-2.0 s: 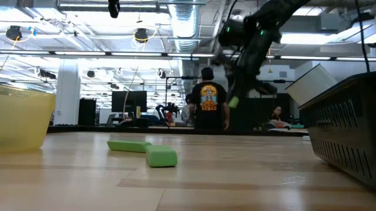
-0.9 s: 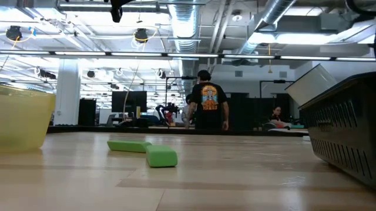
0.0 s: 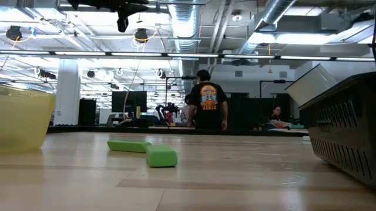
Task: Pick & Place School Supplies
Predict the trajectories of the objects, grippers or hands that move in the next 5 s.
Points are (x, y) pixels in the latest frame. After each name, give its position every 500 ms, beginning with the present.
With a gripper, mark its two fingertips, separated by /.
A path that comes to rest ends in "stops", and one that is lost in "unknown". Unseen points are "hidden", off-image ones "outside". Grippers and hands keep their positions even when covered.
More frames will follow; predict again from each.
robot's left gripper: (149, 9)/(149, 4) (149, 7)/(149, 3) (140, 29)/(140, 29) (125, 59)/(125, 59) (120, 102)/(120, 101) (134, 132)/(134, 132) (134, 133)/(134, 133) (131, 136)/(131, 136) (132, 142)/(132, 142) (128, 150)/(128, 150) (141, 131)/(141, 131)
robot's right gripper: outside outside (279, 38)/(296, 54) (248, 47)/(256, 55) (247, 50)/(253, 57) (242, 45)/(248, 52) (241, 44)/(247, 51) (241, 44)/(247, 51) (241, 44)/(247, 51) (241, 44)/(247, 51) (239, 41)/(245, 49)

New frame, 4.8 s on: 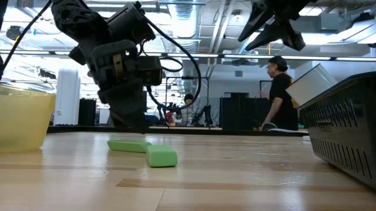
robot's left gripper: (145, 131)/(145, 131) (138, 132)/(138, 132) (133, 141)/(133, 140) (141, 136)/(141, 136) (135, 132)/(135, 132) (139, 133)/(139, 133) (135, 139)/(135, 139) (131, 147)/(131, 147) (124, 159)/(124, 159) (115, 166)/(115, 166) (143, 137)/(143, 137)

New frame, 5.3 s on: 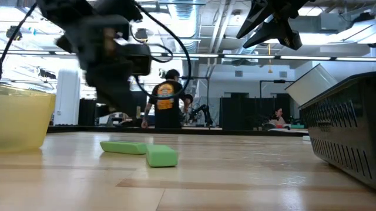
robot's left gripper: (134, 115)/(134, 115) (119, 121)/(119, 121) (130, 118)/(130, 118) (118, 133)/(118, 133) (120, 141)/(120, 141) (124, 140)/(124, 140) (117, 166)/(117, 166) (138, 145)/(138, 145) (125, 144)/(125, 144) (136, 129)/(136, 129) (131, 145)/(131, 145)

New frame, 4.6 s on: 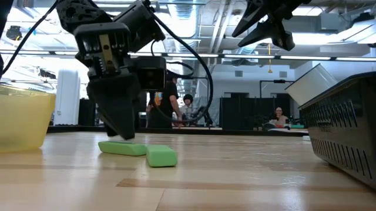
green eraser: (122, 148) (123, 148) (130, 146) (142, 144) (143, 146) (143, 146) (143, 146) (144, 146) (150, 134) (180, 76) (256, 23)
robot's left gripper: (130, 136)/(130, 136) (130, 146)/(130, 146) (130, 160)/(130, 160) (145, 161)/(145, 161) (149, 143)/(149, 143) (129, 106)/(125, 103) (137, 130)/(119, 121) (139, 159)/(119, 157) (151, 166)/(149, 167) (180, 87)/(179, 86) (259, 24)/(260, 20)
robot's right gripper: (234, 38)/(239, 46) (234, 38)/(238, 46) (234, 38)/(238, 46) (234, 36)/(238, 45) (234, 36)/(238, 44) (233, 37)/(238, 45) (230, 34)/(234, 42) (231, 29)/(235, 38) (230, 31)/(235, 40) (225, 34)/(229, 42) (222, 41)/(226, 47)

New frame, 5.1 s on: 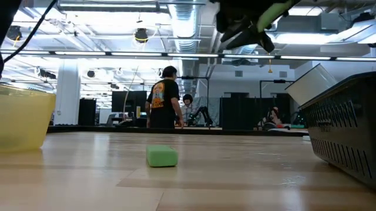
green eraser: (274, 13) (297, 0) hidden hidden hidden hidden hidden hidden hidden hidden hidden
robot's left gripper: (279, 11)/(281, 6) outside outside outside outside outside outside outside outside outside outside
robot's right gripper: (222, 42)/(226, 48) (223, 51)/(226, 55) (241, 73)/(245, 76) (243, 74)/(247, 77) outside/(207, 3) outside outside outside outside outside outside

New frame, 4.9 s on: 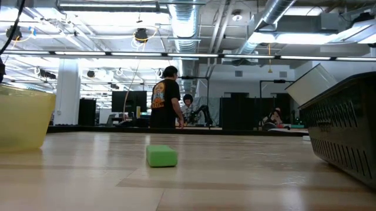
robot's right gripper: outside outside outside outside outside outside outside outside outside/(293, 4) outside outside

